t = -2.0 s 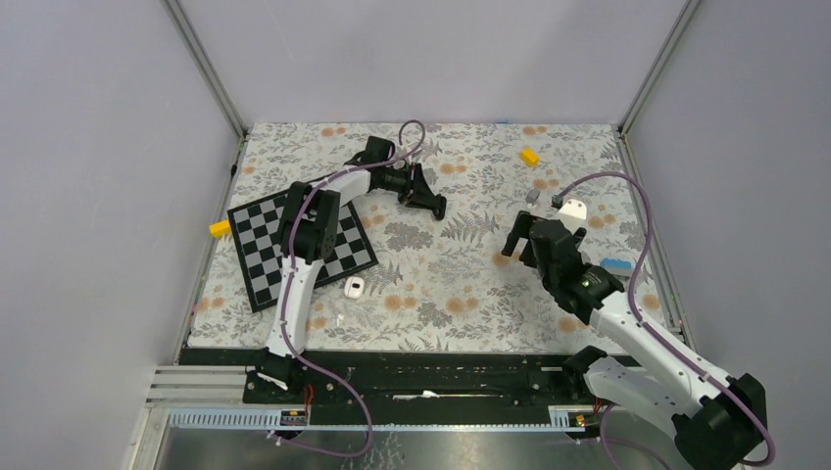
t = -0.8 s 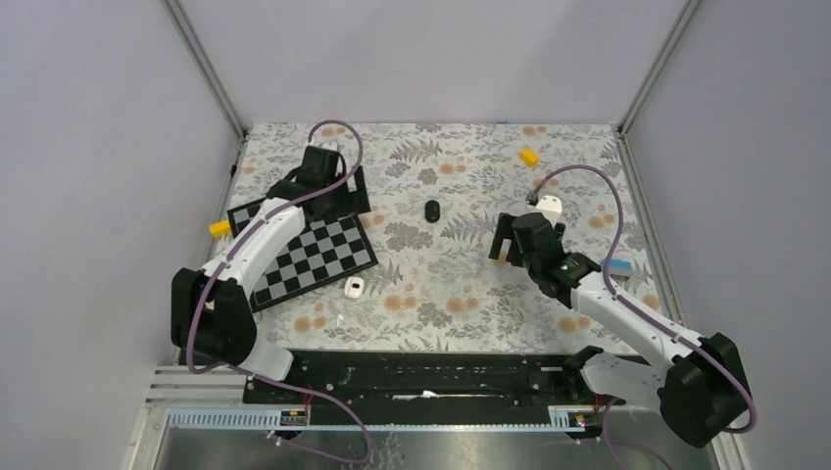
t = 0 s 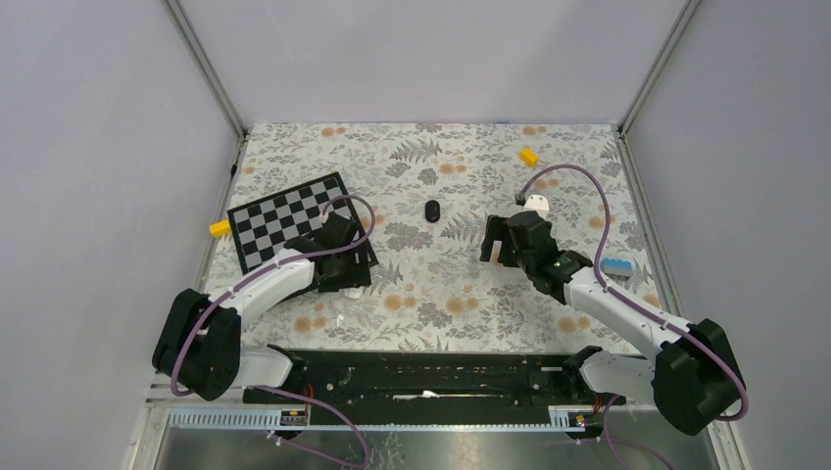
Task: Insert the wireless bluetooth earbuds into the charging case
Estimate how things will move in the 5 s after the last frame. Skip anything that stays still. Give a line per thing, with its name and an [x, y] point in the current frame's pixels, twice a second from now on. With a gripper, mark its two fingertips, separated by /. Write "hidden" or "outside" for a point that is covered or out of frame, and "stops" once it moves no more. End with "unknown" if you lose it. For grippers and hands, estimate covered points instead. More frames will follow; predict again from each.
white charging case: [353, 287] [358, 289] [390, 277] [432, 260] [437, 256] [440, 254] [440, 255] [439, 256] hidden hidden hidden
robot's left gripper: [339, 288]/[367, 284] [346, 288]/[364, 285] [386, 279]/[401, 279] [431, 256]/[445, 257] [423, 250]/[446, 251] [401, 257]/[425, 258] [394, 257]/[415, 254] [409, 256]/[428, 253] [380, 230]/[398, 222] [383, 232]/[400, 225] [386, 234]/[403, 226]
robot's right gripper: [484, 245]/[518, 248] [483, 245]/[518, 247] [487, 244]/[522, 246] [501, 236]/[538, 241] [503, 239]/[539, 246] [476, 256]/[510, 258] [447, 251]/[460, 255] [437, 251]/[459, 255] [432, 266]/[459, 251] [429, 267]/[452, 252] [431, 262]/[448, 251]

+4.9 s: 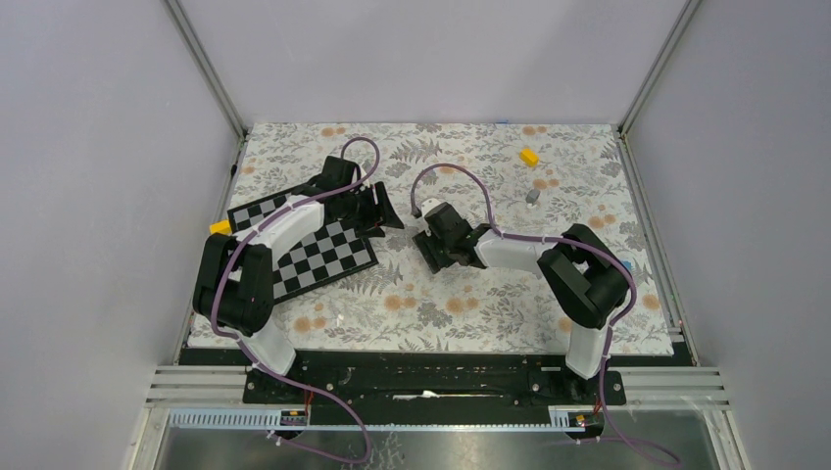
white charging case: hidden hidden hidden [430, 271] [429, 271] [428, 271] [428, 270] [431, 270] [431, 271] [429, 266] [425, 248]
robot's left gripper: [386, 233]/[402, 226] [385, 241]/[409, 230] [380, 238]/[400, 226] [412, 267]/[427, 257] [422, 270]/[433, 264] [432, 264]/[435, 261] [433, 263]/[436, 261] [431, 266]/[438, 259] [434, 269]/[438, 265] [435, 268]/[437, 266] [422, 251]/[424, 248]
robot's right gripper: [431, 262]/[448, 251] [428, 264]/[443, 251] [428, 278]/[440, 262] [427, 278]/[437, 260] [426, 278]/[436, 258] [426, 280]/[436, 261] [427, 278]/[438, 260] [431, 278]/[442, 260] [431, 277]/[442, 259] [431, 277]/[443, 259] [444, 252]/[466, 242]

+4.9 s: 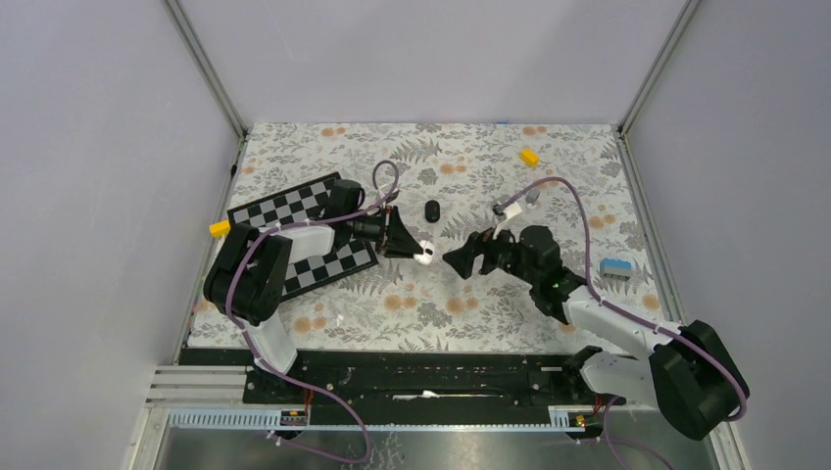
white charging case: [425, 252] [428, 225] [427, 226] [424, 226] [420, 226] [414, 223] [400, 215] [385, 209] [367, 207] [344, 197] [341, 197]
robot's left gripper: [423, 254]/[425, 252] [426, 227]/[425, 224] [425, 226]/[424, 223] [423, 226]/[421, 224] [418, 227]/[417, 224] [413, 225]/[412, 222] [407, 219]/[405, 216] [385, 215]/[384, 212] [374, 205]/[377, 202] [341, 197]/[344, 193] [336, 198]/[338, 193]
robot's right gripper: [443, 256]/[465, 243] [434, 232]/[439, 235] [432, 221]/[432, 225] [426, 219]/[426, 220] [422, 221]/[422, 222] [423, 222]/[421, 224] [425, 229]/[425, 231] [430, 239]/[436, 240] [422, 261]/[443, 256] [366, 319]/[382, 304] [343, 329]/[355, 314]

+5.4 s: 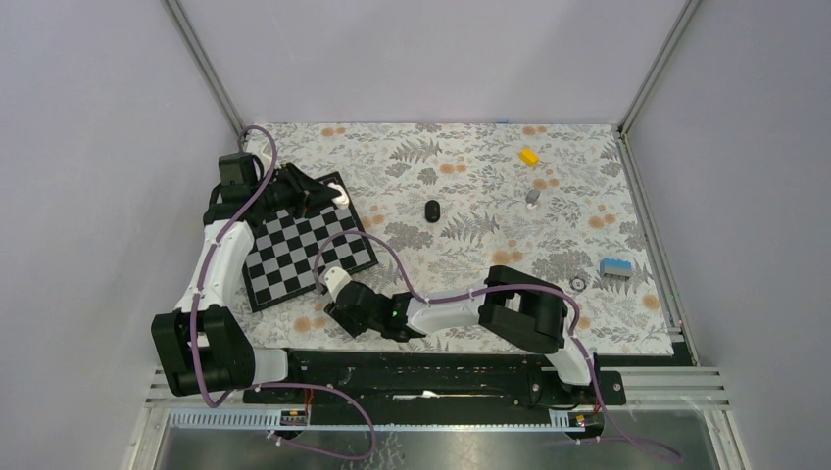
robot's right gripper: [343, 320]/[353, 307] [339, 319]/[348, 305] [342, 315]/[347, 308] [380, 312]/[383, 307] [366, 305]/[385, 289] [340, 317]/[362, 299] [334, 319]/[347, 307] [347, 311]/[350, 309] [412, 288]/[417, 285] [350, 317]/[362, 300] [347, 320]/[356, 300]

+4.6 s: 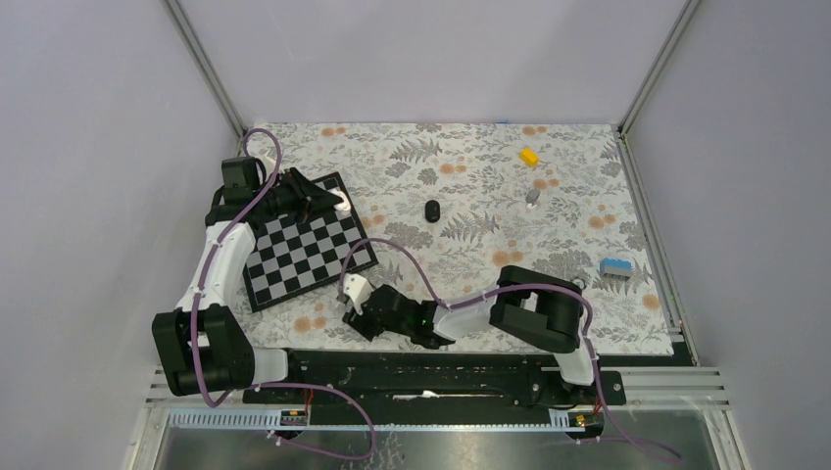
white charging case: [341, 203] [341, 203] [341, 203] [341, 203] [341, 203] [341, 203] [376, 219] [406, 236] [419, 242] [417, 242] [412, 242]
robot's left gripper: [339, 204]/[342, 199] [339, 204]/[342, 200] [339, 204]/[341, 200] [339, 204]/[341, 200] [339, 204]/[341, 200] [339, 204]/[342, 200] [376, 221]/[379, 217] [404, 241]/[407, 239] [418, 245]/[421, 242] [405, 245]/[409, 242] [407, 244]/[411, 242]
robot's right gripper: [351, 321]/[361, 303] [347, 318]/[356, 297] [339, 314]/[347, 294] [339, 309]/[345, 293] [338, 304]/[340, 298] [351, 302]/[353, 296] [398, 263]/[401, 257] [436, 243]/[439, 237] [449, 240]/[452, 234] [454, 261]/[458, 256] [449, 261]/[452, 255]

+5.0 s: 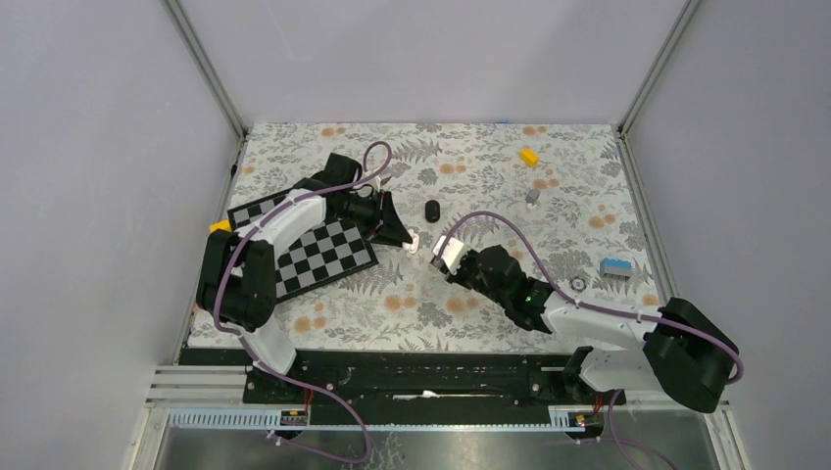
robot's right gripper: [447, 258]/[451, 252] [436, 243]/[439, 237] [426, 245]/[428, 239] [422, 247]/[423, 241] [420, 249]/[421, 243] [423, 250]/[424, 244] [424, 249]/[426, 243] [424, 250]/[427, 241] [424, 257]/[430, 239] [426, 266]/[437, 235] [433, 270]/[449, 235]

